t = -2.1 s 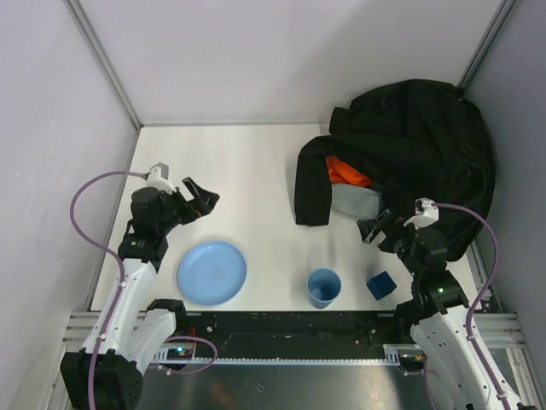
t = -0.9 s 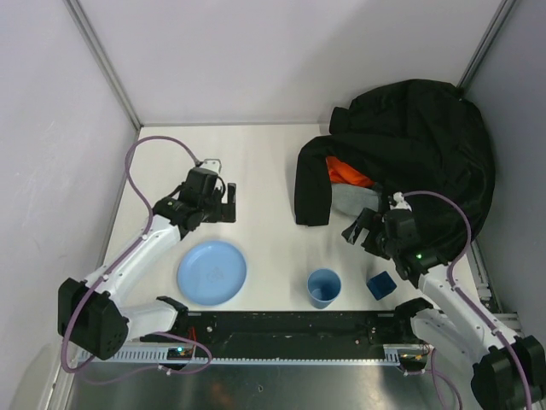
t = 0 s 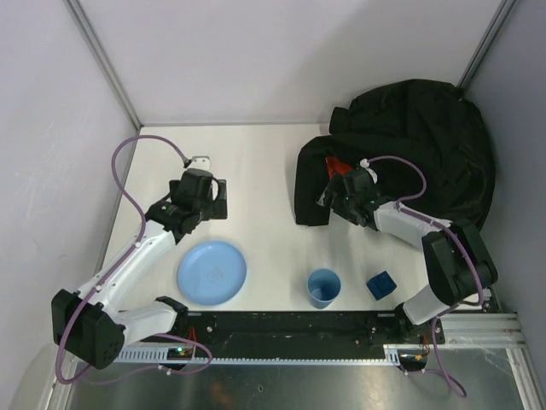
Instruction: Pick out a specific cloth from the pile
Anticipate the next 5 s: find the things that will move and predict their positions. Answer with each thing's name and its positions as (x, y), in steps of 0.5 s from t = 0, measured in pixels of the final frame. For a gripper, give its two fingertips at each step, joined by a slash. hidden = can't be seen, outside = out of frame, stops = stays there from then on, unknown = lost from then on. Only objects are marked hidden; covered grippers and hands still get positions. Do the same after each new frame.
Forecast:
black jacket: (413, 159) (415, 159) (419, 157) (423, 156) (425, 155) (424, 157) (425, 158) (426, 159) stops
light grey cloth: (356, 196) (358, 192) (369, 188) (379, 184) (408, 178) (410, 185) (410, 187) (409, 188) (409, 187) (410, 186) (416, 183)
robot's right gripper: (319, 201)/(342, 213) (329, 193)/(347, 207) (337, 195)/(337, 195) (357, 164)/(357, 164) (455, 143)/(455, 143) (430, 185)/(430, 185) (426, 186)/(427, 187) (425, 169)/(448, 189) (390, 178)/(418, 193) (374, 199)/(401, 208) (407, 201)/(409, 202)

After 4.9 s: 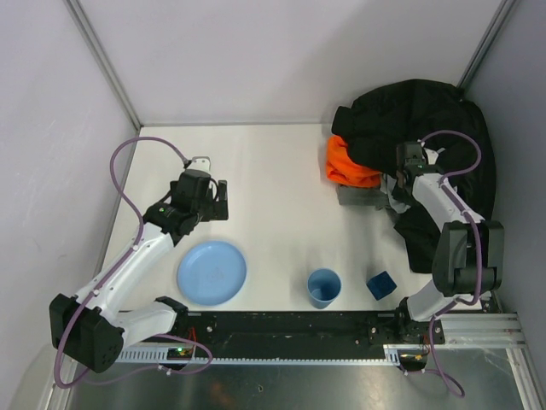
light grey cloth: (413, 184) (439, 178) (438, 188) (438, 190) (441, 191) stops
robot's left gripper: (192, 208)/(223, 207) (192, 208)/(223, 207) (193, 208)/(224, 208) (193, 208)/(224, 208) (194, 208)/(224, 208) (196, 208)/(227, 208) (221, 212)/(248, 214) (254, 222)/(275, 223) (257, 222)/(278, 224) (254, 228)/(275, 230) (254, 229)/(275, 231)
robot's right gripper: (405, 201)/(407, 202) (452, 186)/(454, 187) (435, 211)/(437, 212) (428, 213)/(433, 217) (409, 185)/(434, 199) (389, 191)/(417, 204) (376, 206)/(404, 217) (375, 207)/(402, 218) (369, 202)/(395, 214) (367, 182)/(391, 194) (374, 184)/(381, 187)

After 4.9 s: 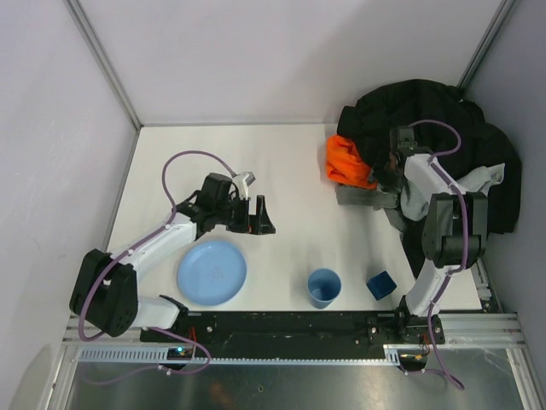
orange cloth: (352, 164) (352, 161) (360, 153) (372, 146) (373, 148) (377, 157) stops
light grey cloth: (444, 192) (441, 190) (438, 184) (440, 180) (440, 182) (445, 193) stops
robot's left gripper: (254, 228)/(275, 231) (253, 229)/(275, 231) (253, 229)/(275, 231) (254, 229)/(275, 232) (261, 216)/(282, 219) (277, 212)/(297, 213) (295, 210)/(313, 207) (316, 207)/(334, 202) (330, 205)/(347, 198) (346, 194)/(362, 187) (358, 194)/(364, 192)
robot's right gripper: (370, 184)/(384, 189) (377, 178)/(377, 178) (390, 152)/(390, 152) (409, 134)/(409, 134) (409, 138)/(409, 138) (417, 172)/(417, 172) (415, 173)/(415, 173) stops

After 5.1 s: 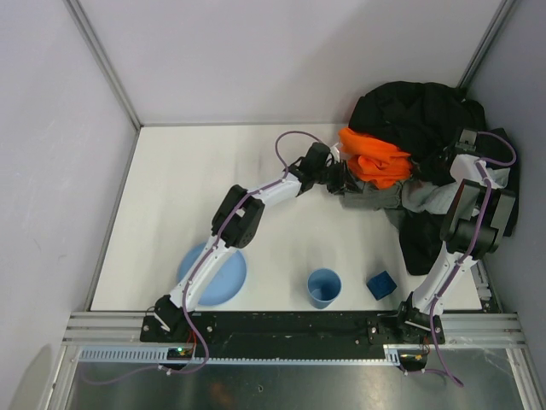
orange cloth: (376, 158) (375, 158) (375, 156) (373, 164) (369, 169) (364, 173) stops
dark grey cloth with drawstring: (373, 193) (371, 195) (367, 192) (350, 192) (332, 196) (316, 201) (314, 203) (315, 204) (322, 206) (324, 207) (320, 201)
robot's left gripper: (360, 193)/(362, 192) (355, 194)/(358, 193) (350, 179)/(353, 179) (339, 152)/(341, 152) (329, 128)/(331, 128) (308, 182)/(315, 181) (276, 200)/(300, 202) (272, 211)/(297, 215) (294, 213)/(315, 217) (309, 215)/(313, 215) (309, 208)/(312, 208)
robot's right gripper: (412, 174)/(412, 174) (411, 175)/(411, 175) (410, 177)/(410, 177) (408, 182)/(408, 182) (408, 186)/(408, 186) (404, 190)/(407, 193) (399, 187)/(416, 203) (398, 189)/(416, 207) (397, 196)/(417, 214) (392, 206)/(412, 224) (387, 209)/(408, 227)

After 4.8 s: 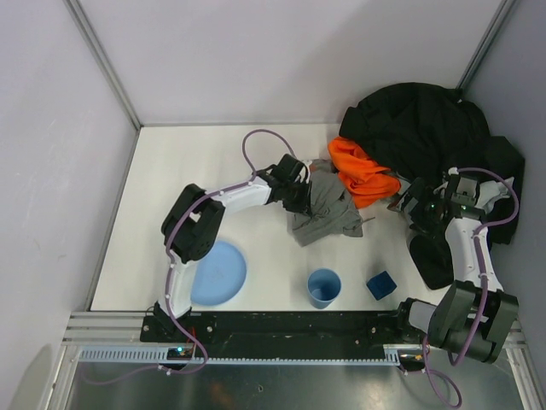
dark grey cloth with drawstring: (325, 207) (310, 188) (253, 148) (194, 143) (188, 153) (196, 176) (201, 191) stops
robot's left gripper: (309, 214)/(312, 214) (299, 185)/(302, 186) (243, 140)/(247, 140) (188, 130)/(192, 130) (181, 128)/(185, 127) (197, 167)/(201, 165) (206, 190)/(211, 187) (195, 205)/(216, 191) (185, 220)/(209, 207) (193, 224)/(223, 222) (176, 214)/(209, 213)
robot's right gripper: (389, 207)/(410, 225) (383, 212)/(404, 228) (379, 213)/(401, 230) (374, 214)/(396, 230) (374, 213)/(396, 229) (370, 214)/(392, 229) (366, 219)/(388, 234) (364, 220)/(386, 235) (358, 229)/(381, 243) (356, 230)/(381, 241) (367, 223)/(393, 231)

